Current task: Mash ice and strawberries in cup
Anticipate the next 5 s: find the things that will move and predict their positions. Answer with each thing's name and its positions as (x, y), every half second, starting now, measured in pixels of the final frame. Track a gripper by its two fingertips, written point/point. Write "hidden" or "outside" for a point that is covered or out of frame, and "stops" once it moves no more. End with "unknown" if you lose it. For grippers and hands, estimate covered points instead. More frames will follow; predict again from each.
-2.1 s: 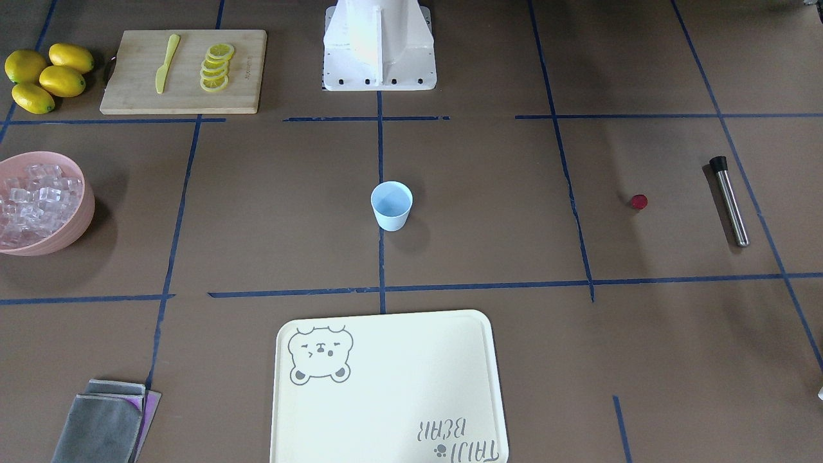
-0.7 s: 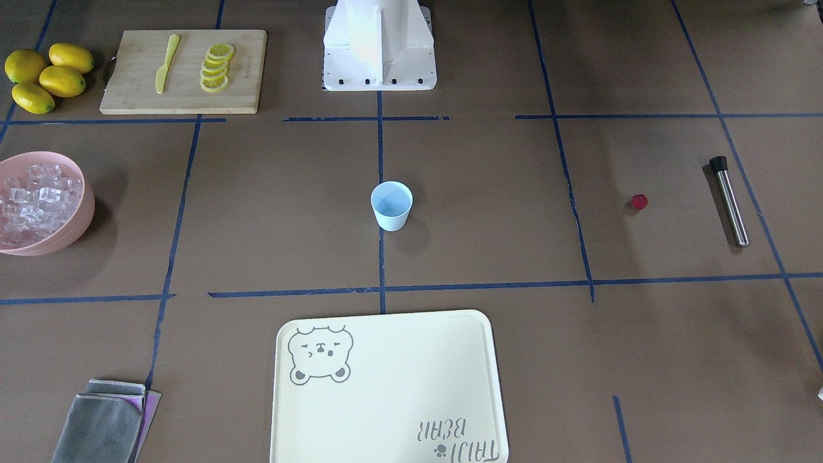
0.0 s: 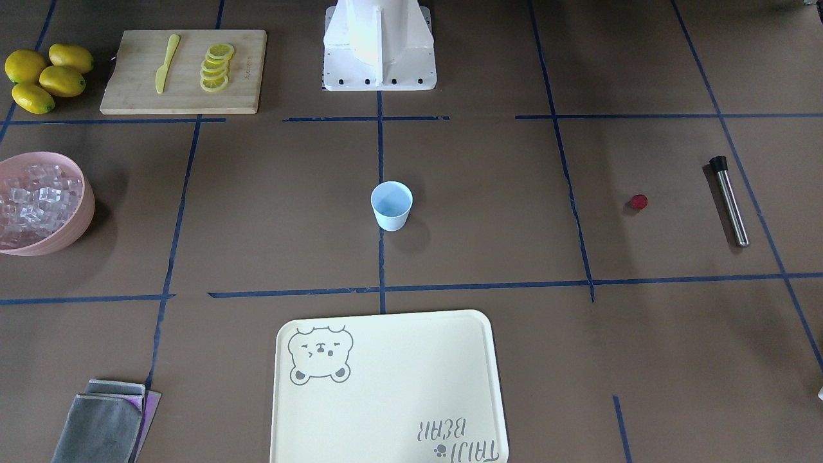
clear ice cube: (21, 195) (21, 195) (21, 195) (21, 195) (21, 195) (21, 195) (20, 195) (18, 195) (19, 195) (38, 192) (57, 188)
robot's right gripper: outside (6, 174)/outside (28, 176)/outside (31, 181)/outside (31, 186)/outside (35, 191)/(0, 195) (35, 192)/(1, 196) (35, 192)/(4, 196) (27, 193)/(14, 195) outside (63, 186)/(49, 188)

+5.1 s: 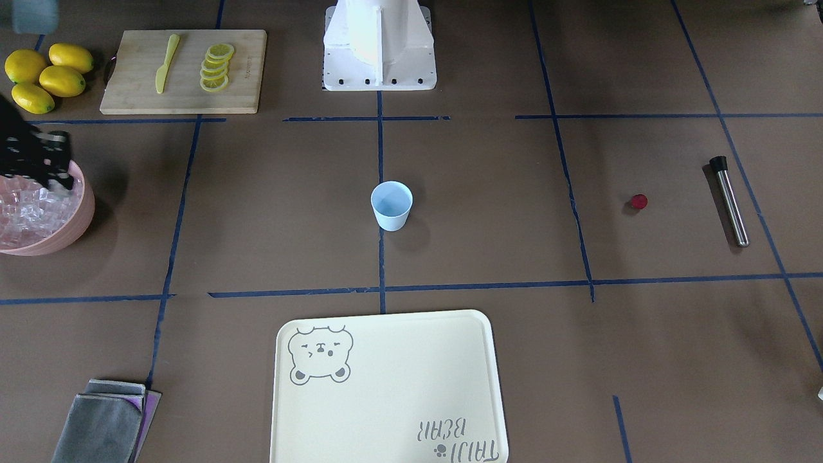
clear ice cube: (59, 188) (212, 187) (325, 187) (351, 189) (377, 190) (397, 192) hidden hidden hidden hidden hidden
robot's right gripper: (85, 188)/(71, 190) (270, 184)/(258, 185) (380, 187)/(369, 187) (400, 186)/(389, 186) (401, 187)/(390, 186) (410, 188)/(377, 187) (409, 189)/(377, 188) (415, 189)/(369, 187) (405, 189)/(354, 188) (281, 172)/(223, 177) (112, 162)/(50, 168)

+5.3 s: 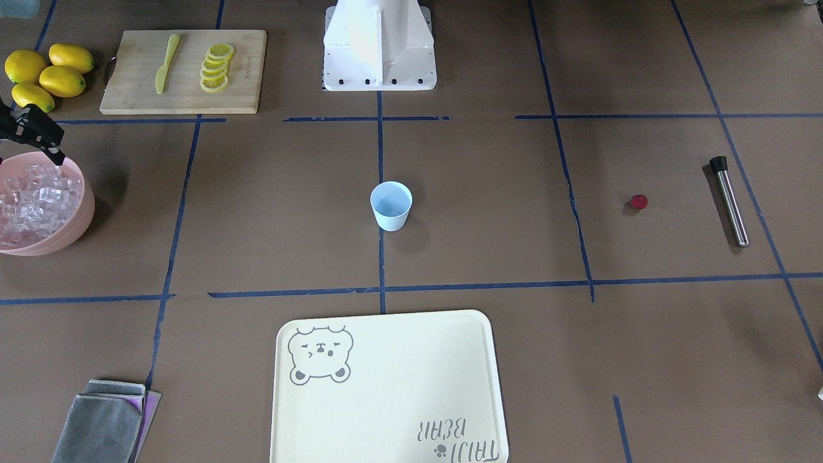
clear ice cube: (50, 197) (50, 197) (50, 197) (50, 197) (50, 197) (49, 197) (47, 197) (42, 183) (45, 160) (113, 158) (208, 161)
robot's right gripper: (61, 164)/(4, 168) (49, 191)/outside (70, 196)/(23, 192) (76, 195)/(29, 191) (72, 196)/(30, 193) (69, 198)/(33, 194) (64, 199)/(40, 197) (57, 195)/(45, 194) (51, 159)/(38, 159) (150, 161)/(136, 163) (278, 144)/(264, 146)

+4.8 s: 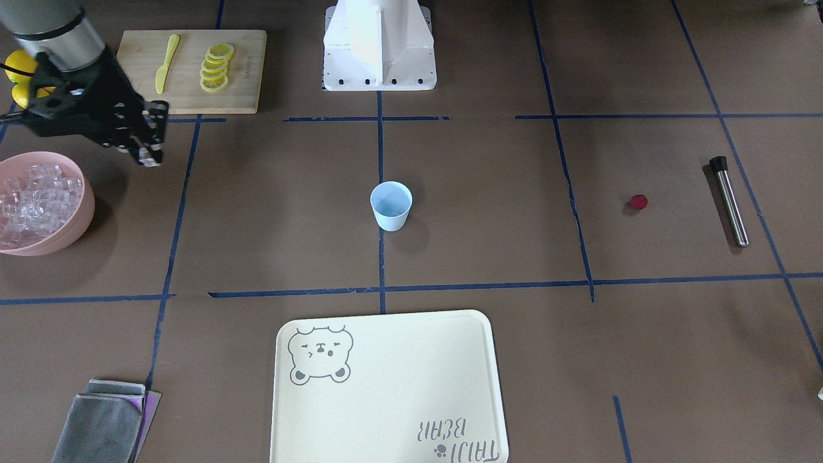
clear ice cube: (149, 157) (277, 166) (373, 175) (394, 182) (394, 185) (394, 197) (392, 210) stops
robot's right gripper: (228, 151)/(213, 153) (332, 151)/(319, 152) (382, 180)/(370, 182) (401, 186)/(389, 188) (401, 191)/(389, 192) (402, 191)/(388, 192) (410, 190)/(377, 194) (418, 187)/(369, 193) (372, 191)/(316, 195) (191, 168)/(128, 176) (63, 161)/outside

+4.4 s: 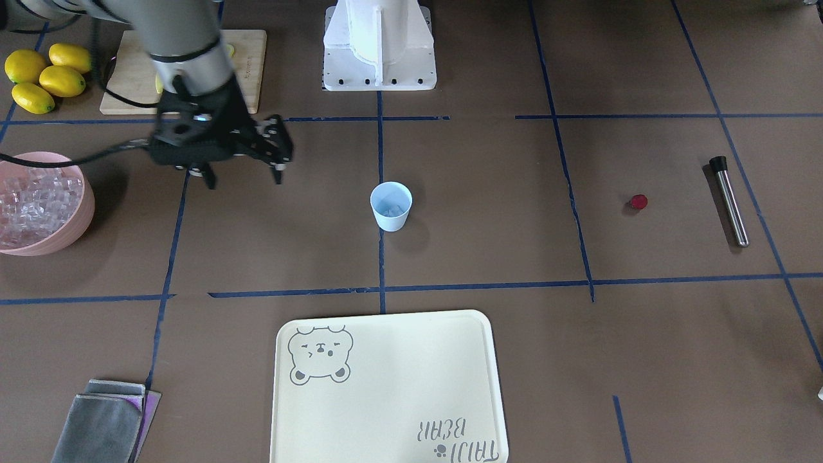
robot's right gripper: (249, 177)/(187, 183) (85, 159)/(17, 170) (46, 180)/outside (44, 195)/outside (54, 199)/(6, 211) (56, 209)/(17, 218) (56, 205)/(21, 213) (56, 203)/(21, 211) (56, 205)/(21, 214) (55, 206)/(19, 214) (46, 208)/(28, 212)

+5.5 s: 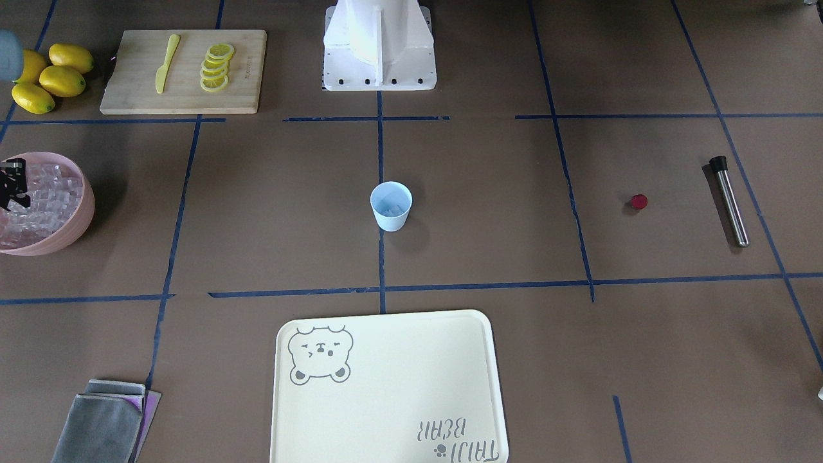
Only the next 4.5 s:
clear ice cube: (18, 207) (18, 185) (127, 186) (252, 190) (368, 194) (378, 195) (387, 195) (391, 199) (390, 205) (390, 210)
robot's right gripper: (29, 204)/(16, 207) (34, 182)/(20, 185) (191, 181)/(178, 184) (337, 184)/(325, 186) (375, 189)/(363, 190) (386, 185)/(374, 186) (397, 187)/(386, 189) (398, 189)/(387, 191) (408, 191)/(384, 194) (411, 190)/(381, 194)

